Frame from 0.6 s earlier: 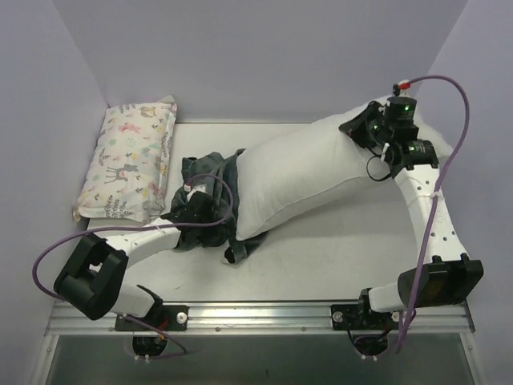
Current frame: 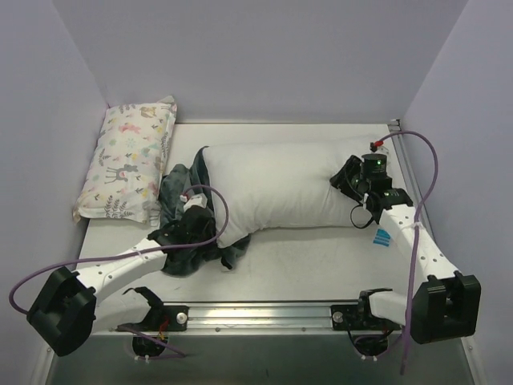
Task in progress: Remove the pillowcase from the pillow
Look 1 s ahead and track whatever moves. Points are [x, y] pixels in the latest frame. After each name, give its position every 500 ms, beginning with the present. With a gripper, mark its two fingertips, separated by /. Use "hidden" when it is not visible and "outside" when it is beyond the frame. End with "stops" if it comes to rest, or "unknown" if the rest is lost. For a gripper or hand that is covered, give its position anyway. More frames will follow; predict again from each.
robot's left gripper: [216, 241]/[216, 241] [196, 208]/[217, 206] [183, 210]/[206, 209]
robot's right gripper: [332, 180]/[340, 185] [329, 180]/[353, 191] [329, 194]/[354, 203]

